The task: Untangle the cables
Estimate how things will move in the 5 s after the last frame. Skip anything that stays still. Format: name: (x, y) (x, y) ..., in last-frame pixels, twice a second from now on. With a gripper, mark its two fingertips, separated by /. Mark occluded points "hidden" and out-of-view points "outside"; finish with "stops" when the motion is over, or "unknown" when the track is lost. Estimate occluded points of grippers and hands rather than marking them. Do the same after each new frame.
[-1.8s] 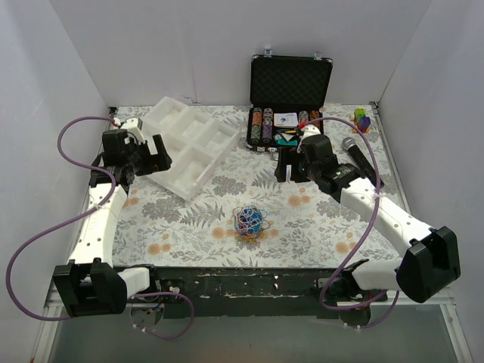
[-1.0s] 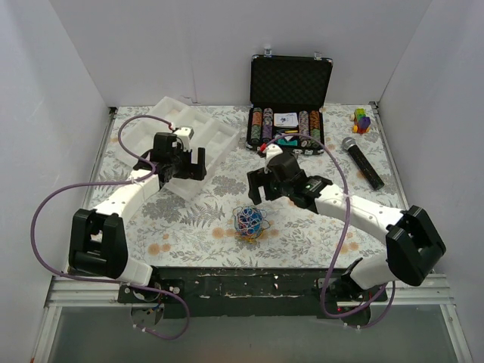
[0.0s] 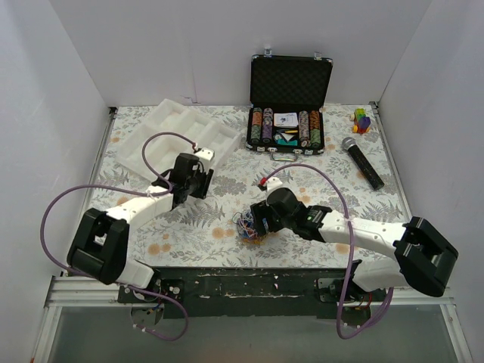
white compartment tray: (178, 147) (179, 153) (180, 160) (180, 161) (180, 161) (183, 166) (199, 174) (203, 175) stops
robot's left gripper: (199, 186)/(208, 189) (203, 200)/(210, 204) (184, 205)/(200, 222) (202, 184)/(224, 195) (202, 192)/(217, 201) (199, 213)/(205, 219) (190, 215)/(198, 231) (201, 190)/(216, 215) (234, 207)/(233, 234) (245, 211)/(242, 224) (248, 213)/(247, 216)
robot's right gripper: (254, 225)/(272, 216) (261, 225)/(278, 217) (267, 223)/(283, 217) (265, 216)/(281, 209) (265, 212)/(281, 206) (265, 212)/(279, 207) (262, 215)/(278, 208) (260, 226)/(273, 221) (262, 229)/(271, 225) (265, 230)/(273, 227) (266, 231)/(273, 228)

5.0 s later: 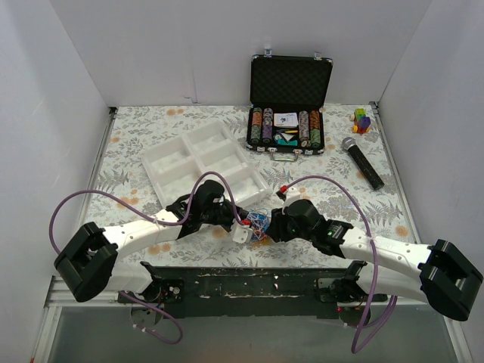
multicolored cable tangle: (256, 226) (253, 222) (251, 220) (250, 221) (251, 222) (255, 224) (263, 226) (268, 228) stops
white cable: (255, 223) (253, 217) (253, 210) (252, 198) (255, 173) (248, 144) (229, 118) (190, 82) (117, 49) (113, 55) (134, 74)
blue cable: (257, 224) (253, 221) (250, 217) (248, 218) (247, 219) (248, 219) (254, 216) (257, 216) (261, 216) stops
robot's left gripper: (248, 213)/(248, 215) (255, 188)/(255, 191) (259, 185)/(259, 187) (259, 166)/(259, 168) (254, 142)/(255, 145) (243, 110)/(245, 113) (207, 60)/(211, 62) (152, 27)/(157, 28) outside (115, 39)/(120, 40) (121, 64)/(126, 64)
robot's right gripper: (266, 231)/(273, 228) (268, 230)/(274, 228) (269, 226)/(282, 220) (255, 219)/(271, 208) (244, 212)/(259, 200) (241, 217)/(255, 206) (250, 227)/(265, 218) (255, 229)/(270, 221) (257, 230)/(273, 222) (260, 226)/(276, 217) (262, 222)/(279, 213)

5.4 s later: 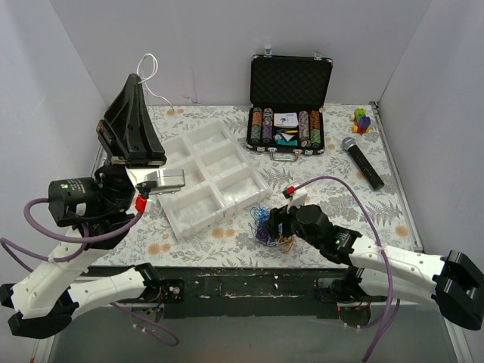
white cable: (153, 91) (171, 111) (174, 92) (173, 108) (193, 144) (204, 173) (197, 192) (191, 193) (188, 188) (196, 202) (195, 205)
robot's left gripper: (136, 73)/(140, 74) (151, 92)/(154, 92) (156, 73)/(159, 74) (152, 80)/(155, 81) (185, 132)/(187, 134) (201, 168)/(203, 170) (200, 186)/(202, 188) (190, 190)/(192, 192) (183, 185)/(185, 186) (198, 202)/(199, 203) (199, 188)/(209, 207)

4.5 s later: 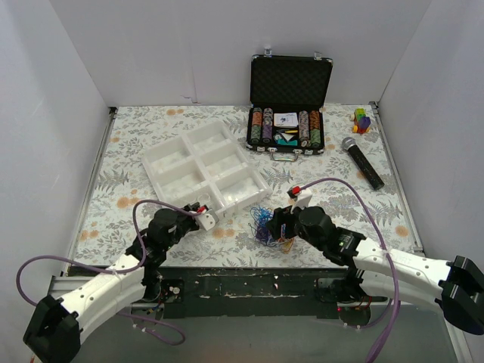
robot's left gripper: (198, 202)/(199, 204) (198, 187)/(209, 206) (184, 181)/(202, 198) (169, 180)/(187, 190) (169, 187)/(182, 189) (179, 187)/(181, 188) (179, 183)/(181, 183) (172, 182)/(187, 182) (177, 184)/(187, 183) (181, 180)/(182, 180) (178, 180)/(186, 179)

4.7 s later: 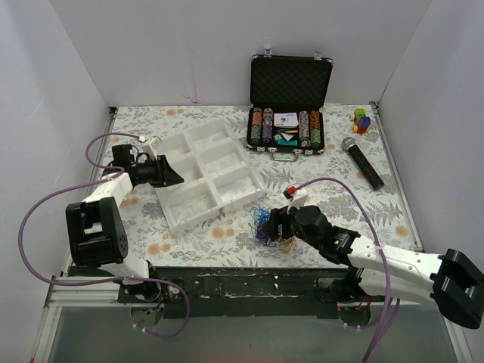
white cable: (191, 203) (191, 203) (191, 203) (191, 204) (193, 206) (193, 206) (193, 206) (193, 206) (195, 202) (199, 195) (197, 202)
robot's left gripper: (179, 180)/(184, 180) (180, 184)/(188, 182) (184, 182)/(187, 182) (185, 184)/(188, 183) (184, 183)/(185, 183) (179, 183)/(188, 189) (185, 194)/(196, 199) (191, 193)/(200, 195) (198, 194)/(199, 194) (200, 205)/(201, 206) (189, 209)/(190, 210)

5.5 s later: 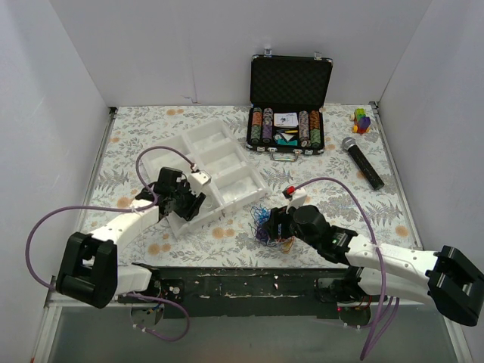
blue cable: (261, 217) (261, 217) (261, 217) (262, 218) (264, 221) (265, 223) (265, 223) (265, 222) (267, 216) (274, 195) (293, 116)
robot's left gripper: (191, 206)/(198, 213) (189, 194)/(200, 205) (201, 185)/(211, 199) (244, 201)/(248, 225) (266, 203)/(264, 216) (272, 211)/(269, 217) (270, 208)/(269, 210) (270, 206)/(270, 208) (282, 190)/(282, 192) (292, 160)/(292, 162) (278, 102)/(279, 105)
robot's right gripper: (263, 223)/(278, 217) (263, 223)/(278, 217) (265, 222)/(281, 216) (274, 215)/(289, 211) (280, 218)/(293, 215) (280, 219)/(292, 215) (276, 224)/(288, 220) (272, 225)/(284, 220) (269, 208)/(283, 201) (263, 207)/(278, 200) (267, 218)/(281, 212)

